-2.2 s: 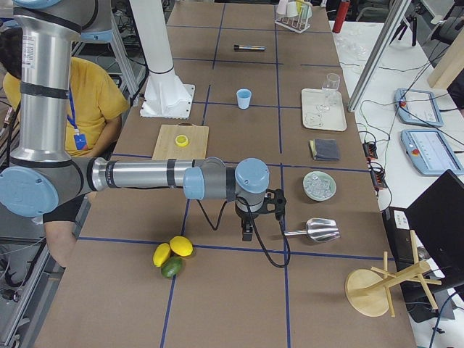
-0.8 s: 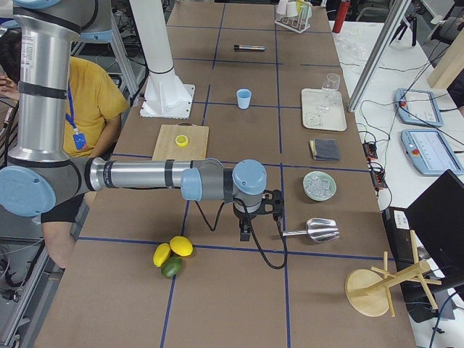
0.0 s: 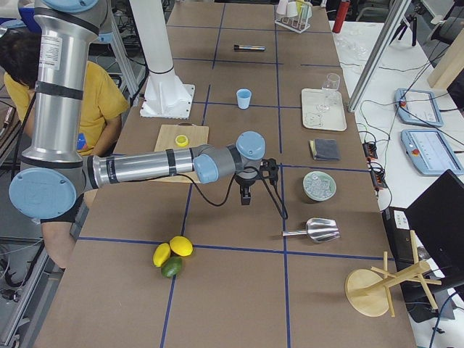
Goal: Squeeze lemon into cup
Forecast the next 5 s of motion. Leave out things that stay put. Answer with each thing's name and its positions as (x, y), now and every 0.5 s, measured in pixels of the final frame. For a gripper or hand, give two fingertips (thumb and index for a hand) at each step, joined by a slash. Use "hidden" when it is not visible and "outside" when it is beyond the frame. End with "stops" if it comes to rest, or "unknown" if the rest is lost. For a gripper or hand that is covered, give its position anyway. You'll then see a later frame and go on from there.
hand on the left: outside outside outside (44, 91)/(35, 88) (44, 92)/(34, 88) (43, 93)/(34, 89) (46, 93)/(37, 89) (56, 89)/(47, 87) (56, 89)/(47, 87) (53, 89)/(43, 88) (50, 90)/(40, 88)
robot's right gripper: (242, 179)/(243, 201) (225, 145)/(224, 163) (201, 130)/(200, 147) (185, 126)/(183, 141) (185, 132)/(182, 146) (186, 132)/(183, 145) (187, 133)/(183, 145) (185, 134)/(182, 145) (184, 135)/(181, 145) (184, 135)/(182, 144) (184, 135)/(182, 141)

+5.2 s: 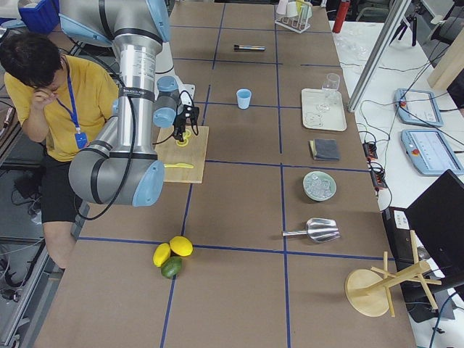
yellow lemon slice: (186, 133) (200, 121) (213, 108) (228, 95) (239, 89) (245, 89) (246, 91) (246, 91) hidden hidden hidden
robot's right gripper: (184, 135)/(182, 141) (189, 128)/(187, 134) (203, 112)/(200, 119) (228, 94)/(225, 100) (242, 86)/(239, 92) (244, 87)/(241, 94) (245, 89)/(242, 96) (245, 89)/(242, 97) (245, 90)/(241, 98) (245, 85)/(240, 96) (245, 91)/(239, 104)

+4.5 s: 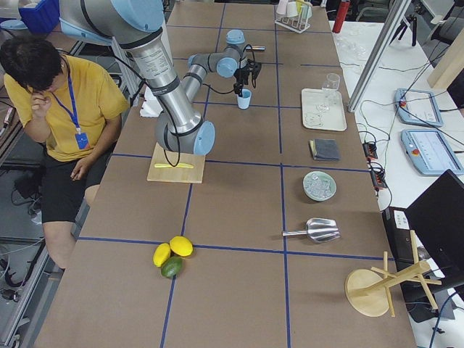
steel muddler with black tip: (249, 48) (249, 48) (249, 48) (249, 48) (249, 48) (249, 47) (250, 45) (252, 40) (254, 35) (254, 38) (254, 42)
hand on the left: (44, 96)/(35, 93) (49, 96)/(42, 94) (54, 94)/(47, 92) (56, 86)/(50, 83) (49, 92)/(40, 90) (58, 139)/(56, 141) (68, 173)/(71, 178) (70, 173)/(75, 179) (73, 173)/(80, 180) (68, 160)/(73, 167) (61, 146)/(64, 153)
robot's left gripper: outside (255, 3)/(251, 6) (257, 18)/(255, 22) (260, 33)/(260, 38) (259, 44)/(258, 49) (257, 46)/(256, 50) (256, 48)/(256, 50) (257, 44)/(257, 47) (263, 33)/(262, 34) (266, 27)/(265, 28) (264, 34)/(262, 35)
robot's right gripper: (245, 86)/(240, 96) (245, 90)/(239, 103) (244, 110)/(241, 124) (243, 125)/(242, 140) (242, 128)/(241, 143) (242, 127)/(241, 142) (242, 126)/(241, 141) (243, 124)/(241, 139) (244, 123)/(242, 139) (245, 125)/(243, 140) (248, 126)/(245, 142)

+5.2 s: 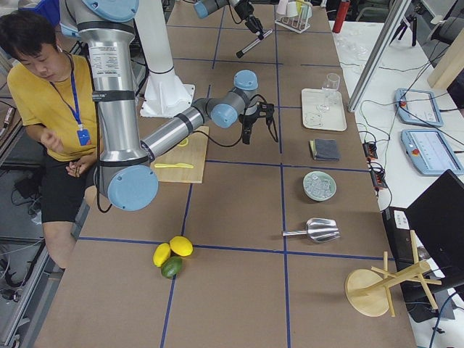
steel muddler with black tip: (254, 43) (255, 56) (255, 68) (255, 76) (254, 81) (251, 86) (253, 77) (255, 68) (251, 67) (250, 62) (251, 53)
hand on the left: (59, 141)/(62, 148) (62, 133)/(65, 140) (65, 125)/(68, 132) (68, 158)/(71, 164) (71, 173)/(74, 178) (74, 170)/(77, 176) (72, 170)/(76, 176) (70, 170)/(74, 176) stops
robot's left gripper: (264, 39)/(263, 40) (262, 53)/(260, 55) (261, 65)/(259, 67) (262, 71)/(259, 72) (259, 78)/(257, 80) (256, 81)/(254, 83) (256, 78)/(253, 80) (260, 62)/(257, 64) (260, 63)/(257, 65) (254, 63)/(251, 64) (255, 51)/(253, 53)
robot's right gripper: (250, 127)/(247, 143) (251, 131)/(249, 147) (253, 131)/(249, 148) (253, 131)/(249, 148) (253, 131)/(249, 148) (253, 131)/(249, 148) (253, 131)/(249, 148) (253, 130)/(249, 148) (252, 131)/(249, 148) (252, 132)/(248, 150) (250, 137)/(246, 154)

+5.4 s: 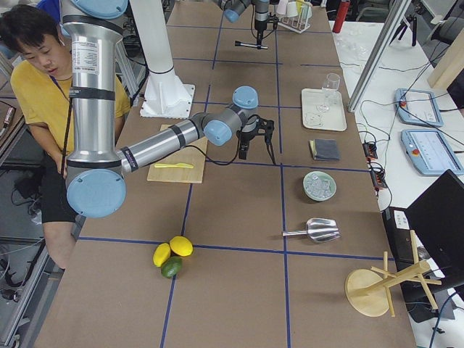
robot's left gripper: (259, 46)/(258, 49) (259, 47)/(259, 49) (254, 48)/(254, 50) (254, 49)/(254, 51) (254, 48)/(254, 51) (254, 49)/(254, 51) (254, 49)/(254, 51) (255, 47)/(254, 52) (261, 33)/(260, 40) (269, 6)/(266, 13) outside
robot's right gripper: (247, 140)/(244, 158) (247, 140)/(243, 158) (247, 139)/(243, 157) (246, 139)/(243, 156) (246, 139)/(243, 156) (246, 139)/(243, 156) (246, 139)/(243, 156) (246, 138)/(243, 156) (251, 148)/(249, 167) (260, 179)/(261, 200) (255, 209)/(258, 232)

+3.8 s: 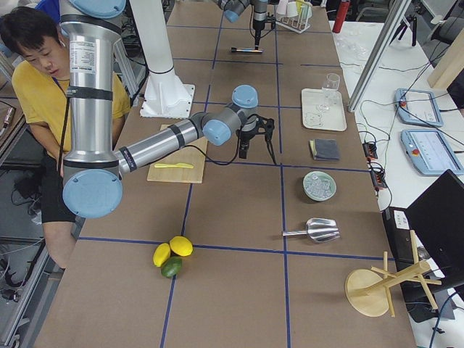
robot's left gripper: (257, 43)/(256, 49) (268, 17)/(266, 24) outside/(264, 2) outside outside stops
robot's right gripper: (248, 140)/(244, 158) (257, 164)/(257, 184) (258, 197)/(261, 219) (253, 215)/(257, 240) (251, 218)/(254, 243) (251, 217)/(255, 242) stops

